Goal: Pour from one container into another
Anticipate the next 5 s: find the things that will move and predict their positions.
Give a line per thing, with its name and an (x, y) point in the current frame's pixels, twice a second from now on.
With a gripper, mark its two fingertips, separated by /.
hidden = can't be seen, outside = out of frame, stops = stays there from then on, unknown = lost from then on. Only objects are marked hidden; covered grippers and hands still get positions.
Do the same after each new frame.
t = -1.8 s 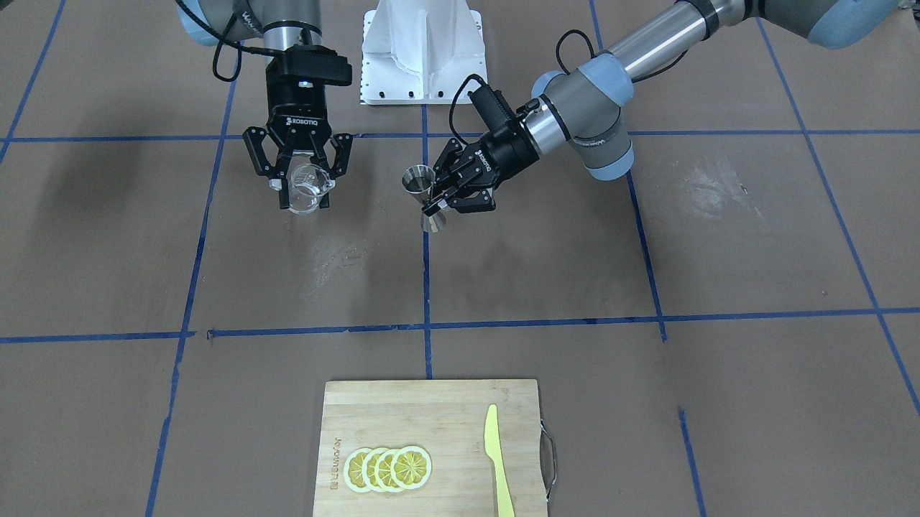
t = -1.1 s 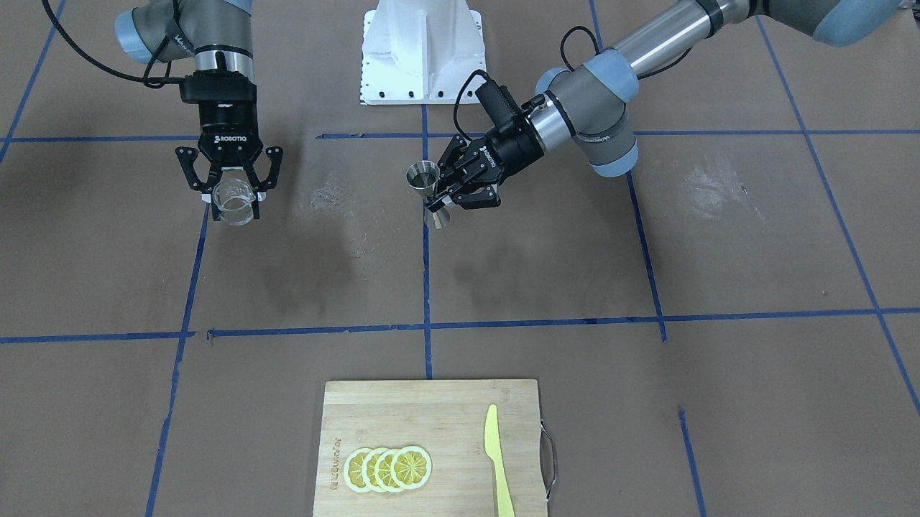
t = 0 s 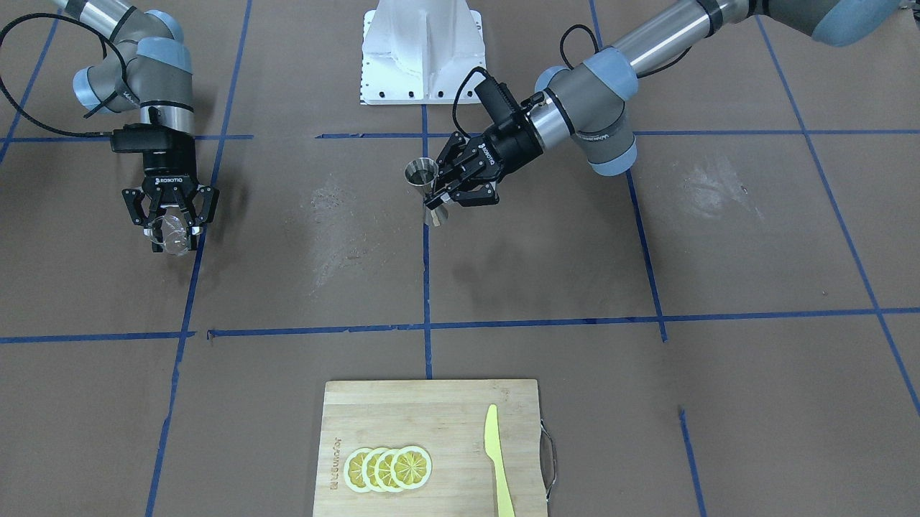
robot's right gripper: (191, 253)/(161, 254) (196, 248)/(166, 248) (198, 246)/(169, 247) (199, 246)/(170, 247) (200, 246)/(171, 247) (201, 246)/(171, 247) (205, 244)/(168, 245) (208, 242)/(168, 244) (214, 237)/(160, 239) (208, 243)/(150, 247) (159, 282)/(94, 289)

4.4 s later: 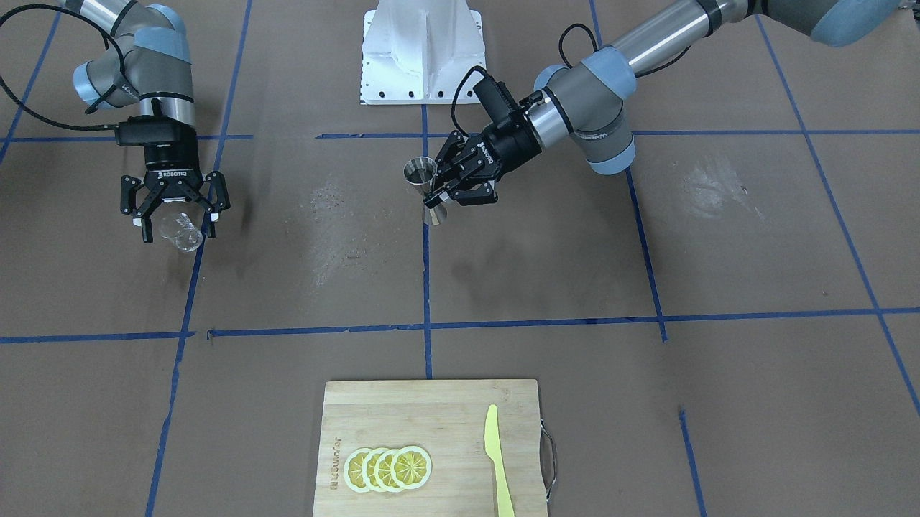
steel jigger: (427, 188) (431, 188) (439, 189) (488, 196) (559, 191) (640, 181) (708, 172) (710, 168) (711, 166) (706, 168) (693, 171)
robot's left gripper: (427, 204)/(422, 194) (429, 205)/(424, 196) (442, 204)/(436, 195) (483, 212)/(476, 203) (557, 220)/(549, 211) (645, 204)/(635, 196) (711, 192)/(699, 184) (721, 190)/(709, 184) (706, 182)/(694, 178) (704, 184)/(693, 181) (692, 189)/(682, 185)
robot's right gripper: (211, 239)/(154, 243) (167, 277)/(103, 284) (56, 302)/outside outside outside outside outside outside outside stops

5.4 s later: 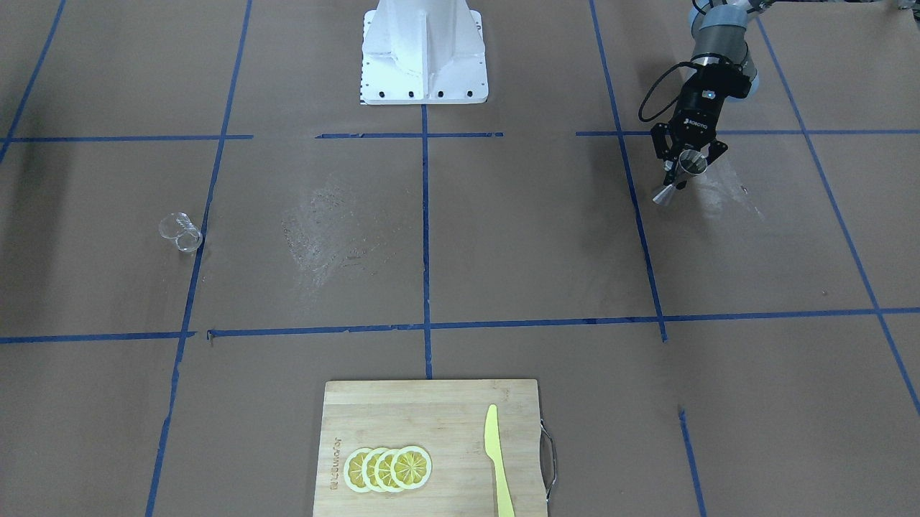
steel jigger: (683, 174) (676, 175) (670, 176) stops
robot's left gripper: (679, 189)/(669, 186) (669, 189)/(659, 186) (666, 191)/(656, 187) (658, 193)/(648, 189) (659, 194)/(649, 190) stops

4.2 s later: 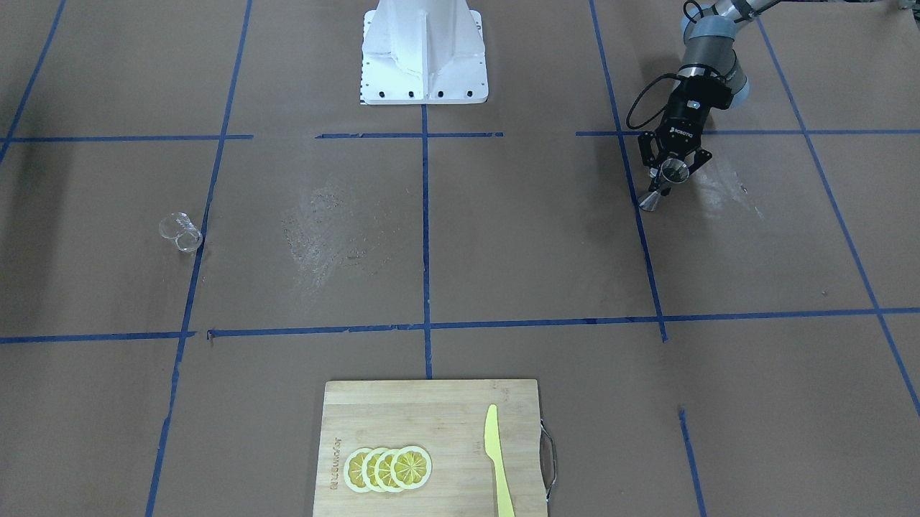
robot's left gripper: (663, 196)/(653, 192) (664, 197)/(654, 193) (665, 197)/(653, 193) (668, 197)/(652, 192) (686, 193)/(646, 178) (689, 181)/(643, 162) (716, 167)/(667, 146) (761, 170)/(708, 148) (831, 201)/(768, 182) outside/(882, 228) outside

